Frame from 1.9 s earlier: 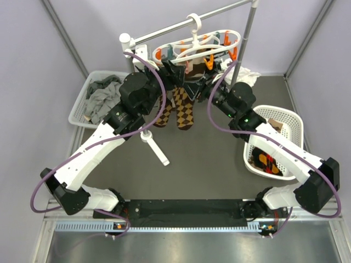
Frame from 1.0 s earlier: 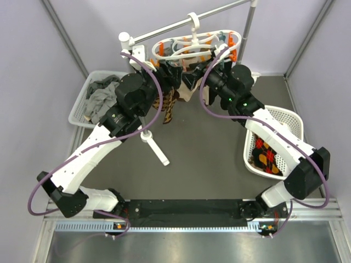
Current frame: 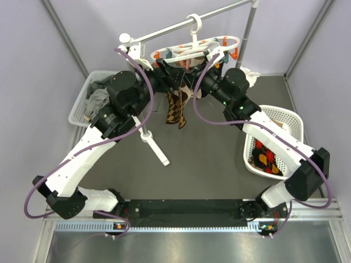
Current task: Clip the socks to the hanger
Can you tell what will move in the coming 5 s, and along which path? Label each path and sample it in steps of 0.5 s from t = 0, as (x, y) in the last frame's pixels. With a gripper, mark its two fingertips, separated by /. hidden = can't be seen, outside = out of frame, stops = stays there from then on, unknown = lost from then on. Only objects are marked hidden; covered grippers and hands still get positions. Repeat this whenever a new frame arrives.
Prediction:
brown and yellow argyle sock: (182, 104) (174, 103) (172, 105) (167, 109) (167, 106) (167, 104) (169, 104) (164, 100) (168, 104) (164, 99) (168, 103)
robot's left gripper: (169, 69)/(184, 68) (162, 69)/(178, 69) (175, 71)/(189, 69) (174, 71)/(188, 69) (171, 74)/(182, 72) (174, 68)/(183, 65) (177, 65)/(180, 65) stops
robot's right gripper: (178, 71)/(181, 69) (179, 75)/(181, 74) (176, 80)/(177, 78) (175, 81)/(177, 79) (175, 81)/(177, 79) (175, 81)/(176, 79) (174, 82)/(178, 78) (196, 97)/(208, 91) (250, 118)/(262, 120) (264, 127)/(270, 130) (260, 131)/(263, 132)

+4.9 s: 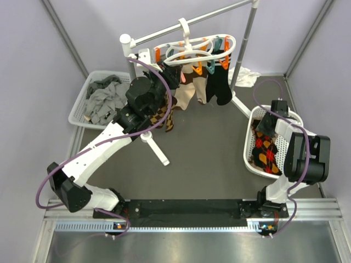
red, orange and black argyle sock: (267, 151) (266, 148) (263, 141) (243, 125) (199, 117) (196, 109) (194, 106) (191, 102) (190, 99) (188, 99) (176, 94)
robot's left gripper: (178, 66)/(181, 65) (178, 66)/(180, 65) (178, 66)/(180, 66) (179, 66)/(182, 66) (180, 66)/(182, 66) (180, 66)/(183, 66) (181, 66)/(183, 66) (181, 66)/(183, 66) (180, 67)/(183, 66) (174, 72)/(190, 70) (169, 71)/(186, 69)
robot's right gripper: (259, 131)/(264, 134) (264, 129)/(264, 129) (266, 119)/(266, 119) (238, 107)/(238, 107) (202, 107)/(202, 107) (194, 97)/(194, 97) (193, 93)/(193, 93) (191, 89)/(191, 89) (190, 86)/(190, 86) (187, 87)/(189, 85) (197, 84)/(207, 78)

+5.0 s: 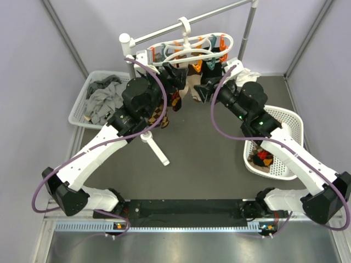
robot's left gripper: (169, 71)/(186, 68) (165, 73)/(182, 73) (173, 75)/(187, 76) (183, 73)/(195, 74) (181, 65)/(191, 65) (185, 65)/(187, 65) (184, 65)/(185, 65) stops
robot's right gripper: (195, 85)/(205, 79) (195, 77)/(205, 70) (189, 75)/(198, 69) (192, 75)/(201, 69) (194, 81)/(202, 75) (193, 87)/(201, 80) (186, 84)/(193, 79) (193, 89)/(201, 83) (189, 91)/(196, 83) (186, 81)/(193, 75) (188, 81)/(197, 76)

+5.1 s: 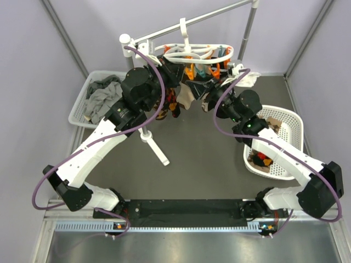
brown and yellow argyle sock: (162, 97) (163, 100) (162, 98) (161, 98) (161, 98) (162, 98) (161, 95) (160, 91) (162, 91) (161, 89) (163, 92)
red, orange and black argyle sock: (173, 98) (174, 100) (172, 99) (172, 99) (171, 99) (173, 98) (172, 96) (170, 91) stops
robot's left gripper: (183, 64)/(184, 64) (185, 65)/(186, 65) (185, 65)/(186, 65) (181, 66)/(189, 65) (180, 66)/(189, 65) (185, 70)/(194, 69) (187, 68)/(191, 68) (187, 70)/(190, 70) stops
robot's right gripper: (187, 80)/(196, 76) (184, 81)/(190, 77) (188, 77)/(190, 75) (188, 77)/(190, 75) (188, 77)/(190, 76) (188, 78)/(190, 76) (186, 84)/(192, 79) (209, 114)/(223, 109) (251, 120)/(264, 124) (258, 128)/(264, 130) (258, 126)/(263, 127)

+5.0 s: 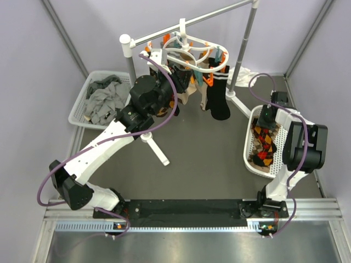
red, orange and black argyle sock: (264, 144) (264, 144) (265, 145) (265, 146) (265, 145) (265, 143) (260, 134) (236, 118) (197, 119) (197, 110) (195, 109)
robot's right gripper: (258, 126)/(263, 127) (261, 126)/(261, 126) (263, 128)/(263, 128) (259, 129)/(266, 132) (258, 125)/(263, 126) (261, 125)/(261, 125) (265, 114)/(265, 114) (237, 100)/(237, 100) (203, 97)/(203, 97) (197, 91)/(197, 91) (197, 89)/(197, 89)

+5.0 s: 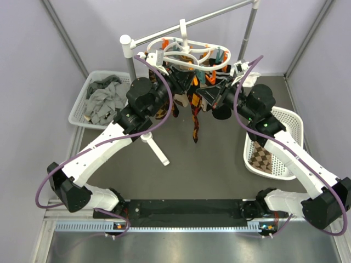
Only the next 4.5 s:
red, orange and black argyle sock: (195, 108) (194, 109) (195, 107) (194, 106) (194, 101) (195, 97) (193, 103) (190, 95) (190, 103) (192, 98)
robot's left gripper: (192, 71)/(195, 71) (192, 71)/(195, 71) (193, 72)/(196, 72) (193, 72)/(197, 72) (190, 74)/(202, 76) (184, 74)/(198, 75) (180, 75)/(195, 76) (180, 76)/(195, 77) (179, 74)/(193, 76) (186, 66)/(199, 68)
robot's right gripper: (197, 89)/(197, 89) (197, 88)/(197, 88) (197, 87)/(197, 87) (197, 86)/(197, 86) (195, 81)/(198, 80) (203, 81)/(213, 77) (205, 78)/(218, 71) (198, 72)/(207, 66) (198, 72)/(200, 70) (199, 72)/(201, 70)

